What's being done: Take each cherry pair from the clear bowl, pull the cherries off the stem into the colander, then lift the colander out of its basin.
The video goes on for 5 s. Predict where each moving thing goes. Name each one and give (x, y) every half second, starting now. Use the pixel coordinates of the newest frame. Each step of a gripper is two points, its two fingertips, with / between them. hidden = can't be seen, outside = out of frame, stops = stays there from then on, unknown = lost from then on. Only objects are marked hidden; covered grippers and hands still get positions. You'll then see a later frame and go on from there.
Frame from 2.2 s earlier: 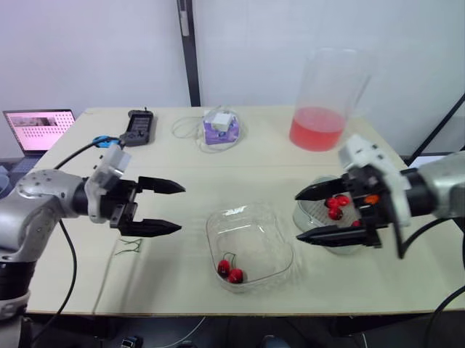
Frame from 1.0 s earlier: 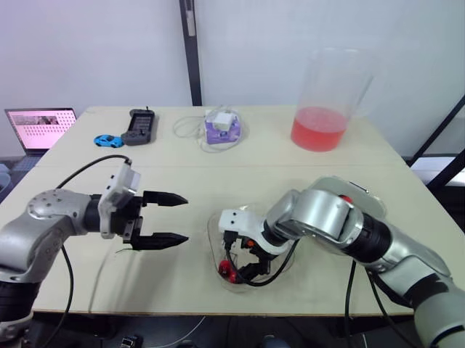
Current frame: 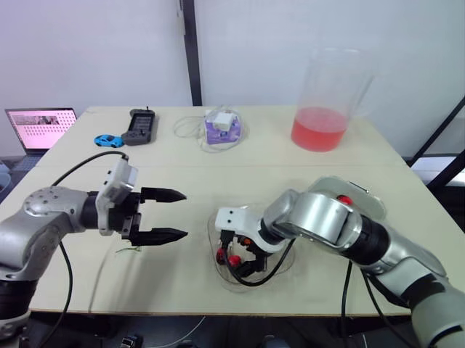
red cherry: (222, 256) (222, 254) (223, 247) (232, 221) (237, 199) (235, 199) (233, 198) (233, 198) (237, 197) stops
red cherry: (234, 260) (232, 258) (236, 251) (249, 222) (253, 201) (251, 199) (250, 197) (250, 196) (255, 196) (257, 195) (258, 194)
green cherry stem: hidden hidden hidden (237, 206) (241, 186) (240, 185) (239, 185) (239, 185) (243, 184) stops
left gripper: (187, 197)/(188, 233) (187, 199)/(188, 234) (188, 197)/(189, 232) (195, 184)/(197, 216) (211, 165)/(213, 187) (229, 172)/(230, 185) (246, 179)/(247, 183) (251, 180)/(251, 182) (254, 179)/(254, 182) (255, 177)/(255, 180) (256, 177)/(256, 179)
right gripper: (230, 250)/(233, 274) (232, 252)/(233, 266) (235, 245)/(236, 259) (249, 216)/(250, 230) (252, 193)/(255, 209) (251, 191)/(253, 207) (249, 188)/(252, 205) (254, 177)/(255, 205) (277, 164)/(264, 194) (272, 176)/(260, 204) (265, 181)/(256, 204)

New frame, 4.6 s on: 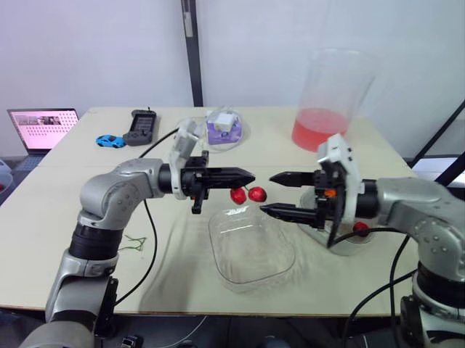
red cherry: (257, 194) (258, 194) (258, 194) (262, 197) (286, 207) (329, 192) (332, 211) hidden hidden hidden hidden
green cherry stem: (245, 183) (246, 183) (246, 183) (248, 183) (251, 184) (247, 186) (246, 187) (246, 182) (248, 180) (252, 178) (255, 175)
left gripper: (255, 177)/(255, 179) (256, 177)/(256, 179) (257, 176)/(257, 179) (258, 176)/(258, 178) (256, 175)/(256, 177) (252, 177)/(252, 180) (250, 179)/(250, 181) (249, 174)/(249, 176) (252, 171)/(252, 173) (256, 168)/(256, 171) (260, 166)/(260, 168)
right gripper: (269, 179)/(259, 207) (264, 182)/(256, 204) (260, 184)/(253, 200) (260, 190)/(254, 201) (285, 201)/(279, 210) (325, 185)/(321, 196) (324, 199)/(321, 214) (305, 181)/(299, 206) (283, 179)/(276, 202) (261, 181)/(254, 198) (238, 183)/(231, 194)

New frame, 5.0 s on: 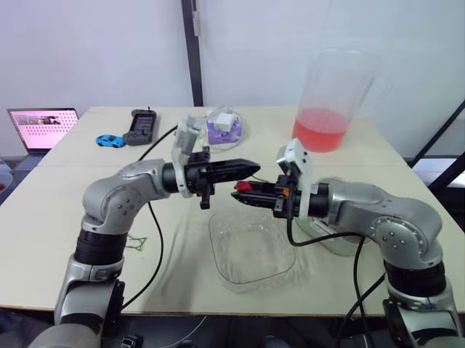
red cherry: (243, 189) (264, 197) (286, 206) (311, 216) (337, 227) (334, 225) stops
green cherry stem: (255, 175) (255, 175) (255, 175) (249, 182) (243, 189) (201, 201) (132, 256) (126, 252) stops
left gripper: (260, 166)/(260, 168) (260, 165)/(260, 167) (259, 164)/(259, 166) (254, 171)/(254, 173) (248, 178)/(248, 181) (204, 191)/(204, 193) (137, 246)/(137, 249) (114, 236)/(132, 249) (174, 200)/(178, 228) (200, 186)/(200, 219) (205, 187)/(205, 220)
right gripper: (238, 183)/(231, 194) (259, 192)/(252, 203) (280, 201)/(273, 211) (316, 194)/(311, 215) (352, 188)/(348, 218) (304, 133)/(318, 167) (289, 164)/(297, 196) (289, 172)/(295, 206) (331, 196)/(320, 226) (339, 211)/(326, 233) (325, 220)/(317, 233)

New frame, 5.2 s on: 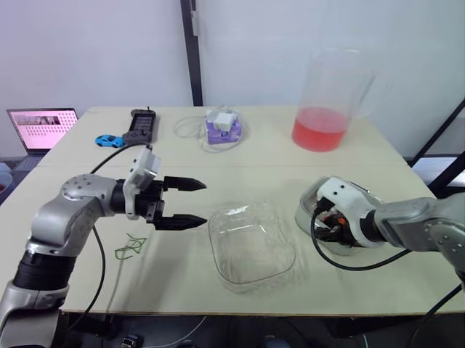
red cherry: (332, 223) (336, 219) (339, 215) (353, 199) (349, 203) (346, 205) (344, 206) (342, 207) (312, 179) (279, 173) (265, 186)
red cherry: hidden hidden (333, 196) (344, 184) (341, 186) (339, 188) (337, 189) (335, 191) (302, 164) (266, 162) (252, 178)
pale green colander: (341, 215) (348, 210) (354, 204) (361, 191) (357, 192) (355, 194) (353, 196) (351, 198) (321, 167) (286, 160) (270, 175)
red cherry: hidden hidden (333, 186) (343, 174) (339, 175) (337, 177) (335, 178) (332, 181) (299, 155) (262, 154) (248, 173)
red cherry: hidden hidden hidden hidden (349, 179) (348, 180) (347, 181) hidden (288, 136) (271, 152) (254, 169)
left gripper: (206, 187)/(208, 220) (212, 186)/(212, 220) (217, 185)/(217, 219) (220, 184)/(220, 217) (221, 182)/(221, 215) (218, 183)/(218, 216) (215, 186)/(216, 218) (211, 189)/(212, 220) (198, 193)/(203, 222) (182, 198)/(191, 227) (171, 201)/(184, 231)
right gripper: (320, 223)/(314, 233) (328, 221)/(322, 230) (335, 217)/(329, 227) (346, 207)/(340, 217) (344, 209)/(338, 219) (342, 211)/(336, 220) (340, 212)/(334, 221) (338, 214)/(333, 222) (313, 185)/(308, 195) (284, 177)/(280, 187) (271, 188)/(268, 197)

